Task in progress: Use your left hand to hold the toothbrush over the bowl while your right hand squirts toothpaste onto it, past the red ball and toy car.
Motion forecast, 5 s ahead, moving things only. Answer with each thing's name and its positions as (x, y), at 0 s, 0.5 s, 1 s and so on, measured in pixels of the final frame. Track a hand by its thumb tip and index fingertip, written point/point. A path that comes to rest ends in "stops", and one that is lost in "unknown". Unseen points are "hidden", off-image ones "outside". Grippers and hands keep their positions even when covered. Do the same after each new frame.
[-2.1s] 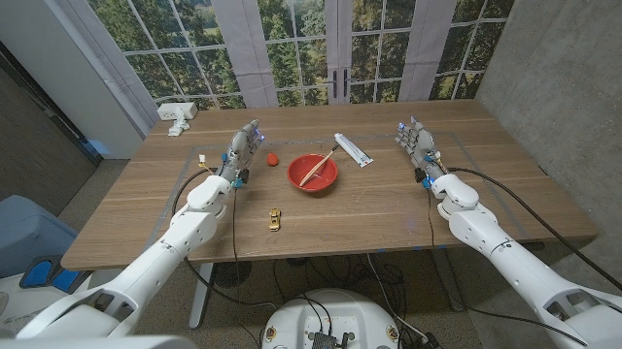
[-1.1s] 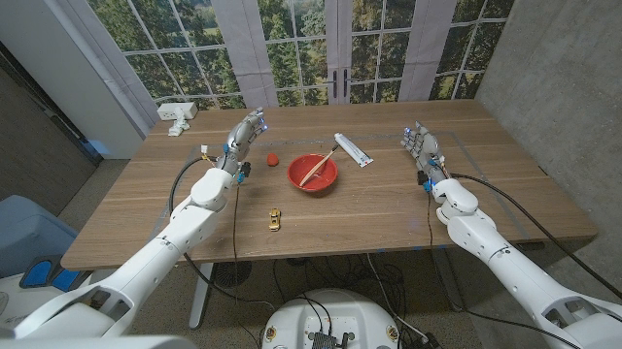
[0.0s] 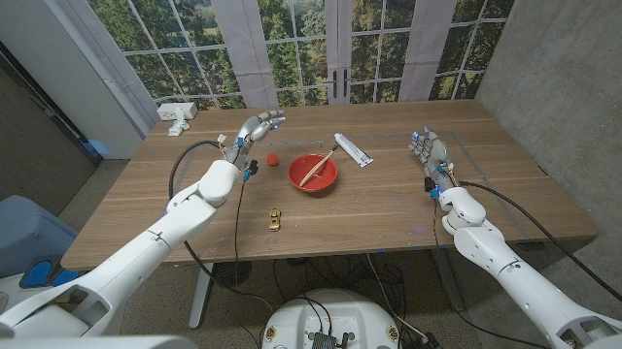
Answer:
left robot hand: (277, 126)/(283, 112) (286, 127)/(290, 116) (292, 131)/(295, 121) (296, 136)/(298, 126) (302, 141)/(301, 132) (306, 145)/(303, 136) (308, 149)/(304, 140) (310, 153)/(307, 144) (313, 158)/(309, 150) (314, 162)/(310, 155) (316, 166)/(311, 161)
right robot hand: (414, 134)/(426, 127) (419, 136)/(430, 129) (423, 137)/(435, 132) (428, 139)/(440, 133) (431, 140)/(444, 133) (435, 141)/(448, 134) (439, 141)/(452, 136) (443, 143)/(457, 138) (448, 145)/(463, 141) (451, 145)/(467, 141) (453, 144)/(469, 140)

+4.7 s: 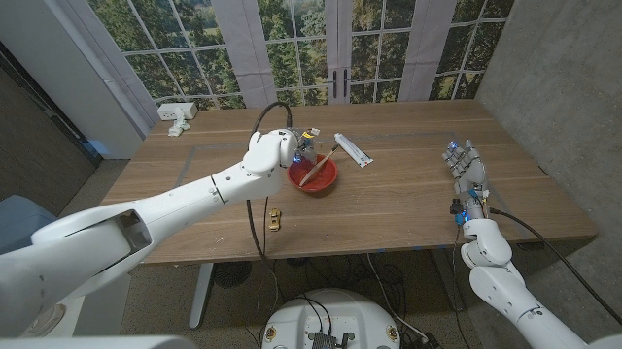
wooden toothbrush: (319, 166) (319, 166) (320, 167) (321, 168) (322, 165) (323, 159) (321, 152) (316, 145) (312, 141) (307, 138) (302, 135)
left robot hand: (314, 163)/(310, 157) (317, 168)/(312, 163) (318, 171)/(313, 168) (319, 174)/(314, 172) (320, 171)/(316, 170) (321, 164)/(317, 166) (320, 158)/(315, 159) (317, 151)/(312, 154) (313, 146)/(309, 150) (310, 143)/(305, 147) (307, 140)/(301, 143)
right robot hand: (452, 144)/(468, 141) (453, 143)/(469, 140) (454, 142)/(470, 139) (455, 141)/(471, 137) (455, 140)/(471, 136) (454, 139)/(469, 135) (452, 138)/(462, 134) (446, 136)/(453, 132) (438, 129)/(442, 124) (429, 126)/(429, 119) (419, 126)/(416, 116)

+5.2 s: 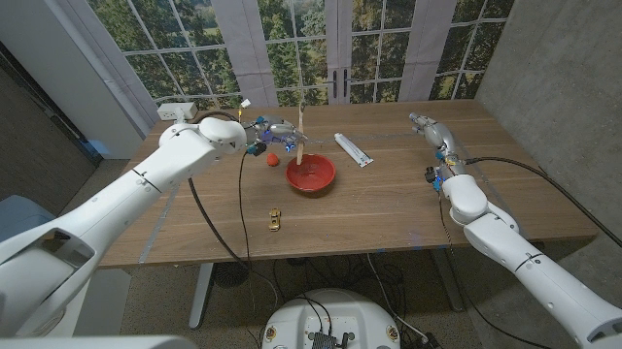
wooden toothbrush: (300, 134) (295, 131) (290, 130) (285, 129) (281, 128) (278, 128) (277, 128) (276, 127) stops
left robot hand: (306, 139)/(299, 142) (301, 135)/(294, 138) (296, 133)/(289, 138) (292, 132)/(285, 138) (288, 131)/(282, 137) (286, 131)/(280, 136) stops
right robot hand: (415, 127)/(411, 115) (408, 127)/(401, 115) (400, 128)/(393, 116) (394, 128)/(386, 118) (388, 129)/(378, 119) (380, 129)/(371, 120) (372, 127)/(365, 119) (365, 127)/(361, 121) (361, 128)/(357, 122) (357, 129)/(356, 122) (352, 130)/(354, 123)

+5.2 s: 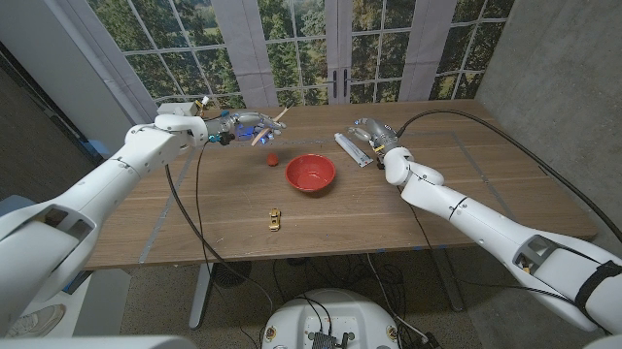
white toothpaste tube: (354, 150) (354, 150) (354, 150) (354, 150) (354, 150) (354, 149) (355, 148) (358, 147) (360, 144) (362, 141) (364, 137)
right robot hand: (350, 131)/(354, 123) (345, 134)/(353, 126) (341, 136)/(351, 128) (340, 140)/(350, 131) (341, 144)/(350, 135) (342, 146)/(350, 137) (343, 146)/(352, 136) (346, 145)/(355, 135) (349, 142)/(357, 132) (351, 140)/(360, 129) (354, 137)/(362, 124)

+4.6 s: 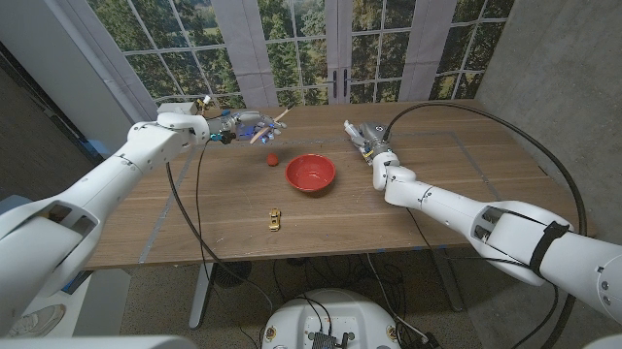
wooden toothbrush: (271, 124) (272, 125) (272, 127) (273, 129) (276, 130) (281, 131) (284, 132) (287, 133) (291, 135) (295, 136) (300, 137)
white toothpaste tube: (363, 141) (365, 136) (366, 131) (367, 128) (367, 124) (364, 122) (363, 123) (362, 125) (361, 127) stops
left robot hand: (286, 126)/(279, 132) (286, 127)/(279, 133) (286, 129)/(279, 135) (287, 131)/(279, 137) (290, 133)/(283, 138) (294, 134)/(287, 138) (297, 135)/(290, 140) (299, 138)/(293, 142) (302, 140)/(295, 143) (306, 141)/(299, 144) (312, 142)/(304, 146)
right robot hand: (352, 140)/(361, 128) (354, 136)/(363, 123) (357, 132)/(364, 118) (357, 129)/(364, 115) (357, 127)/(363, 111) (355, 126)/(359, 109) (353, 128)/(357, 110) (352, 131)/(354, 111) (350, 134)/(352, 112) stops

